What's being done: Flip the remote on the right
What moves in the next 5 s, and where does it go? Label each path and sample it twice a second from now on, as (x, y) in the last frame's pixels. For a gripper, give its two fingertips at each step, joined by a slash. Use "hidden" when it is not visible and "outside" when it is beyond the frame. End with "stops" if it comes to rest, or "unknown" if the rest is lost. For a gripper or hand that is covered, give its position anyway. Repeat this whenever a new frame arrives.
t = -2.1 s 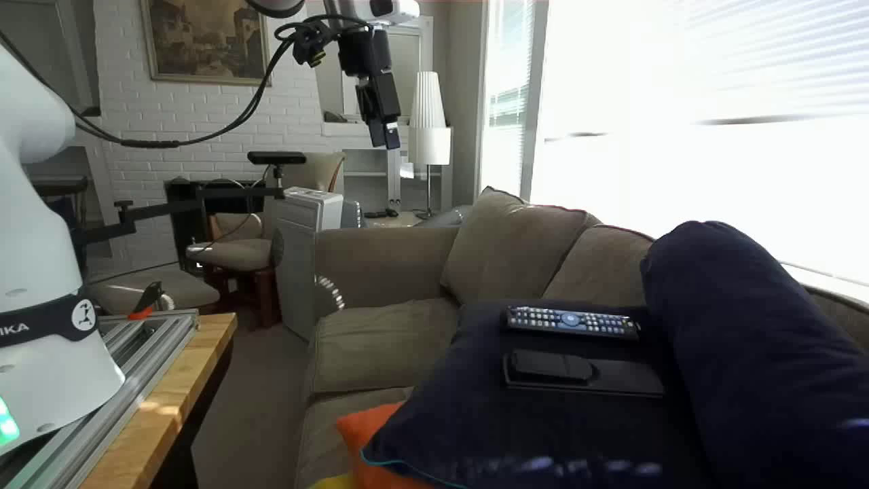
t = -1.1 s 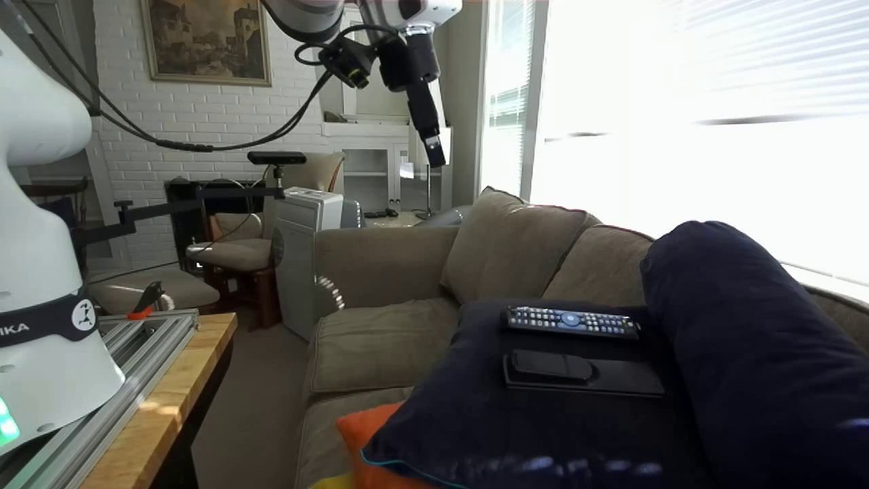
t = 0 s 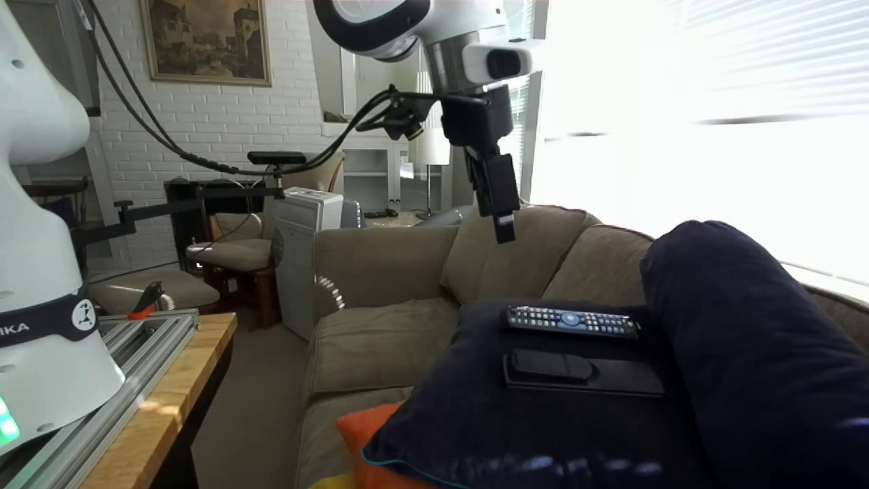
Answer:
silver remote with black back: (582, 374) (582, 374) (582, 374) (582, 374) (582, 374) (582, 374) (582, 374) (577, 365) (564, 346) (533, 318) (499, 289)
gripper: (506, 240)/(489, 217) (520, 295)/(506, 263) (514, 341)/(503, 305) (515, 354)/(503, 318) (511, 375)/(502, 337) (519, 382)/(509, 344) (529, 384)/(518, 348) (541, 385)/(534, 362) (522, 353)/(519, 333) (470, 287)/(474, 271) (442, 239)/(452, 225)

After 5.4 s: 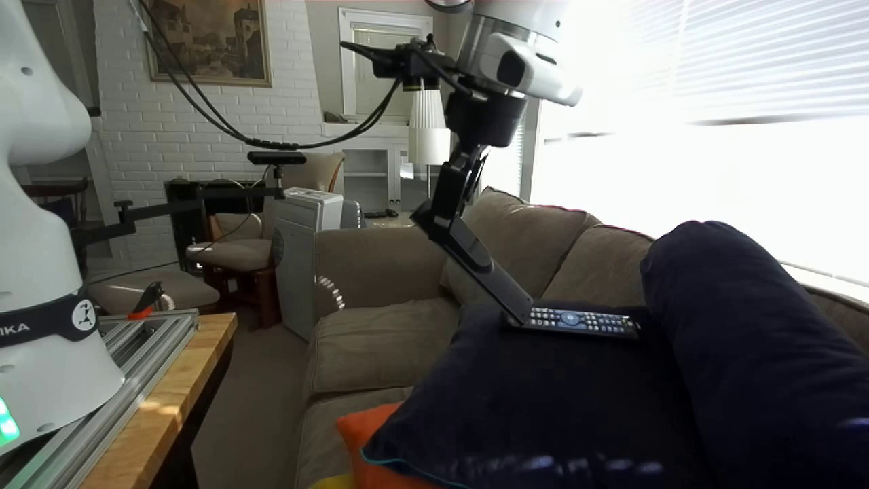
silver remote with black back: (472, 265) (465, 277) (462, 277) (482, 275) (492, 277) (487, 282) (469, 273) (481, 283) (494, 292) stops
gripper: (437, 242)/(449, 228) (431, 249)/(444, 235) (428, 256)/(445, 240) (456, 257)/(473, 239) (469, 259)/(486, 242) (464, 264)/(480, 247) (446, 248)/(463, 233) (460, 265)/(476, 248) (476, 275)/(489, 258) (484, 279)/(499, 261) (485, 278)/(500, 260)

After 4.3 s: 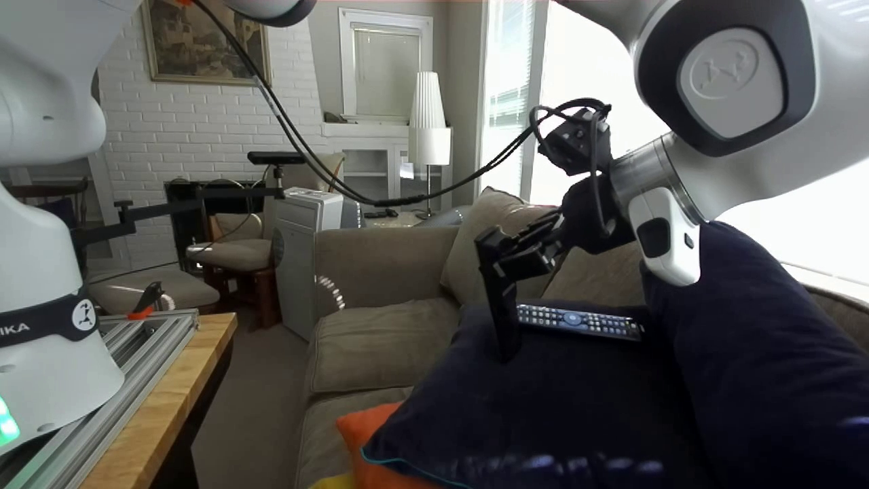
silver remote with black back: (500, 295) (494, 294) (487, 294) (486, 295) (493, 301) (501, 306) (509, 312) (520, 318) (531, 324) (547, 328) (567, 332)
gripper: (482, 276)/(497, 258) (485, 278)/(500, 260) (484, 278)/(499, 260) (466, 277)/(481, 259) (479, 288)/(492, 268) (494, 296)/(506, 278) (505, 298)/(520, 282) (521, 308)/(535, 291) (547, 331)/(561, 312) (581, 361)/(591, 340) (620, 360)/(627, 338)

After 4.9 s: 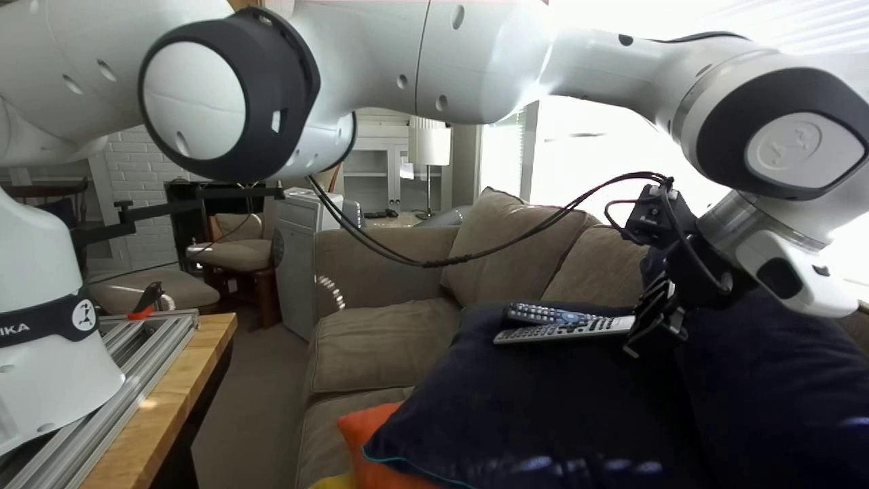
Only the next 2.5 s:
silver remote with black back: (565, 330) (572, 338) (580, 347) stops
gripper: (613, 362)/(620, 340) (637, 365)/(641, 343) (647, 362)/(651, 334) (677, 273)/(680, 243) (683, 170)/(689, 149) (631, 95)/(630, 88)

